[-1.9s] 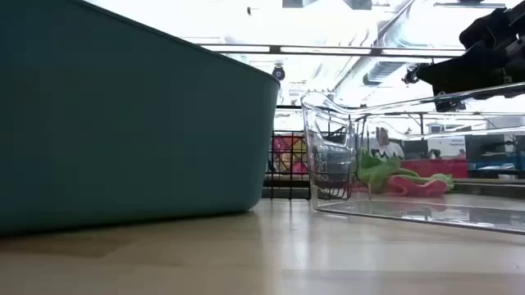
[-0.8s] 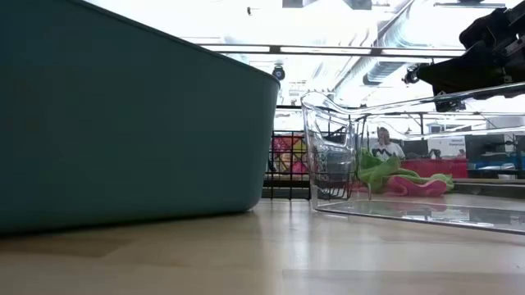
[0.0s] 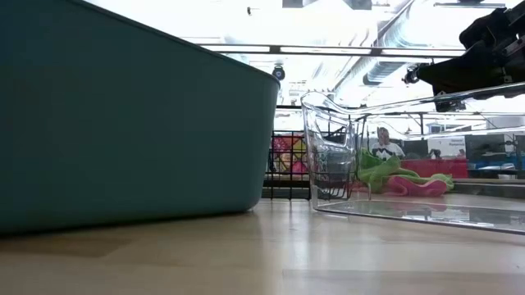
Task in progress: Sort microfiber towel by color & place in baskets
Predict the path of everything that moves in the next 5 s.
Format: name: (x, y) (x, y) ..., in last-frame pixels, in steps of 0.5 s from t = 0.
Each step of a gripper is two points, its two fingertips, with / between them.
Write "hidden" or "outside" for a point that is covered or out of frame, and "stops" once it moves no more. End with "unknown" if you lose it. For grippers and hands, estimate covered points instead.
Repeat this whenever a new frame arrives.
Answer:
green microfiber towel: (392, 170) (392, 170) (392, 170) (392, 170) (392, 170) (392, 170) (389, 167) (374, 139) (348, 83) (322, 28) (244, 22)
robot's right gripper: (417, 76)/(417, 76) (417, 76)/(417, 76) (417, 76)/(417, 76) (439, 12)/(439, 12) (390, 62)/(392, 63) (359, 145)/(377, 153) (346, 155)/(363, 162) (352, 61)/(352, 61) outside outside outside

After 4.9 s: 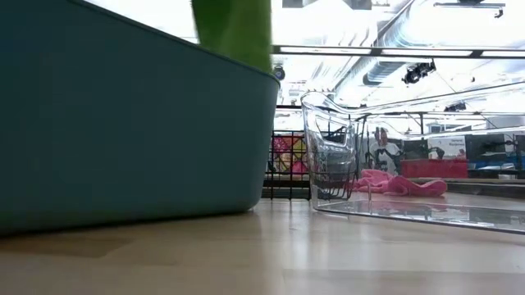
green microfiber towel: (234, 25) (283, 10) (236, 18) (216, 6) (115, 16) (135, 16) (156, 36) (178, 54) hidden hidden hidden
robot's right gripper: outside outside outside outside outside outside outside outside/(194, 14) outside/(235, 10) (397, 17)/(377, 45) outside

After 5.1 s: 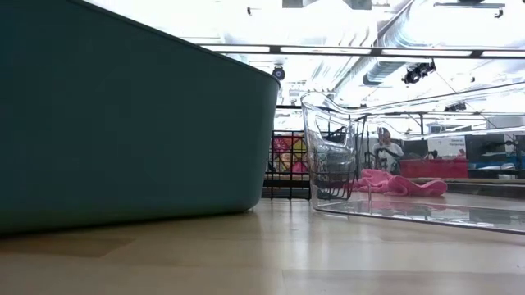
green microfiber towel: hidden hidden hidden hidden hidden hidden (140, 26) (156, 31) (127, 40) (100, 51) (78, 60)
robot's right gripper: outside outside outside outside outside outside outside outside outside outside/(182, 23) outside

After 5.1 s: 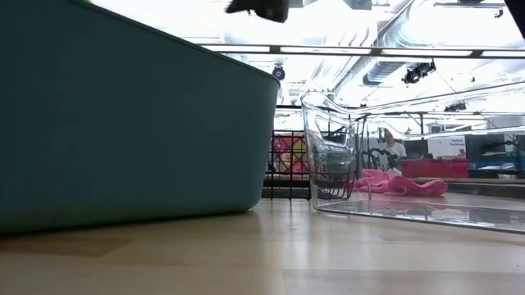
yellow microfiber towel: hidden hidden hidden hidden hidden hidden (232, 46) (258, 49) (239, 48) (239, 42) (309, 31)
robot's left gripper: (133, 25)/(133, 25) (141, 12)/(141, 12) (193, 50)/(194, 50) (161, 123)/(165, 123) (148, 151)/(147, 154) (163, 102)/(163, 102) outside outside outside outside outside
robot's right gripper: outside/(233, 6) (351, 74)/(347, 78) (366, 91)/(369, 103) (352, 83)/(357, 98) (329, 65)/(339, 85) (312, 39)/(321, 63) outside outside outside/(257, 5) outside outside

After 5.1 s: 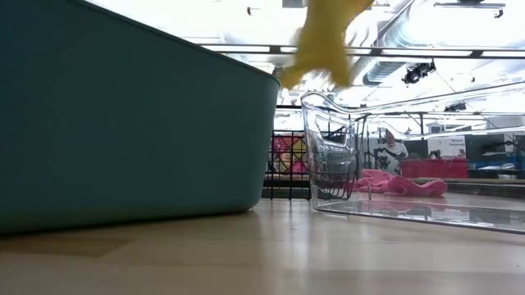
yellow microfiber towel: (326, 29) (463, 12) (475, 50) (487, 88) (447, 115) (457, 137) (463, 144) stops
robot's right gripper: outside outside outside outside outside (467, 25)/(453, 63) outside outside outside outside outside

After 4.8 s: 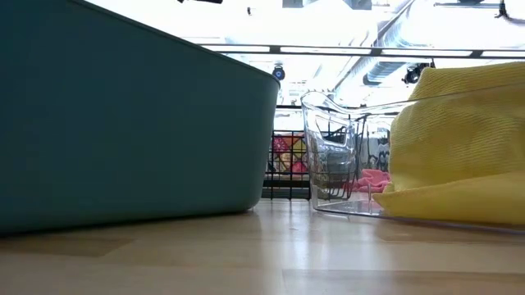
yellow microfiber towel: (463, 147) (463, 149) (462, 157) (462, 171) (461, 188) (459, 195) stops
yellow microfiber towel: hidden (496, 39) (468, 48) (454, 67) (456, 104) (450, 119) (451, 115) stops
robot's left gripper: outside outside outside outside outside outside outside (216, 8)/(220, 2) (176, 117)/(183, 116) (160, 144)/(168, 143) (159, 158)/(167, 157)
robot's right gripper: outside outside outside outside (463, 68)/(463, 68) (437, 133)/(440, 136) (430, 91)/(447, 115) (376, 40)/(394, 61) (371, 44)/(388, 58) (370, 44)/(387, 57) (359, 43)/(378, 57)

